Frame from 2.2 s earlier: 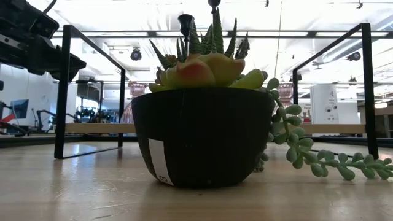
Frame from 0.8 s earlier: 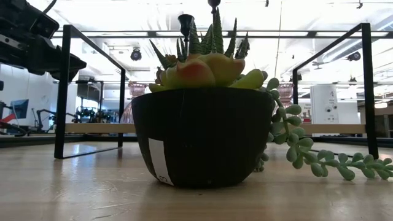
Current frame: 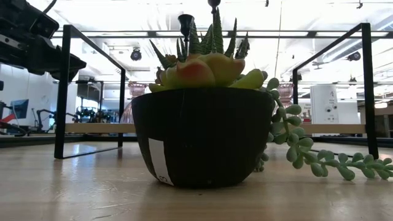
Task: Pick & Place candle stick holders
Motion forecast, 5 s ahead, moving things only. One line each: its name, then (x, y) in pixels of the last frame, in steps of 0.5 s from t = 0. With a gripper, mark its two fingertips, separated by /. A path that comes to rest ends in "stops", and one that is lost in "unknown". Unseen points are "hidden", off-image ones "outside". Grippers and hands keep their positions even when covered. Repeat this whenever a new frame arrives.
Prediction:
black candlestick holder: hidden hidden hidden (337, 21) (285, 41) (268, 64) (263, 67) (258, 67) (254, 68) stops
robot's right gripper: outside outside outside outside outside (275, 12)/(275, 12) (269, 20)/(269, 20) (265, 22)/(265, 22) (261, 23)/(261, 23) stops

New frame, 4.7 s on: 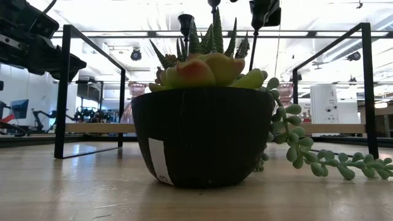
black candlestick holder: (251, 69) (251, 69) (250, 70) (249, 70) (247, 71) (244, 72) (241, 72) stops
robot's right gripper: (259, 24)/(259, 24) (259, 27)/(259, 27) (256, 28)/(257, 29) (255, 29)/(255, 29) (251, 27)/(252, 32) (250, 27)/(252, 32) (251, 20)/(253, 26) (254, 10)/(256, 20) outside outside outside

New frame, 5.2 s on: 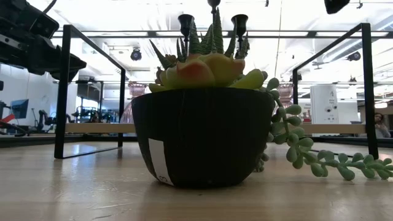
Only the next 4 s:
robot's right gripper: outside outside (316, 5)/(316, 5) (329, 29)/(329, 29) (323, 47)/(323, 47) (320, 48)/(320, 48) stops

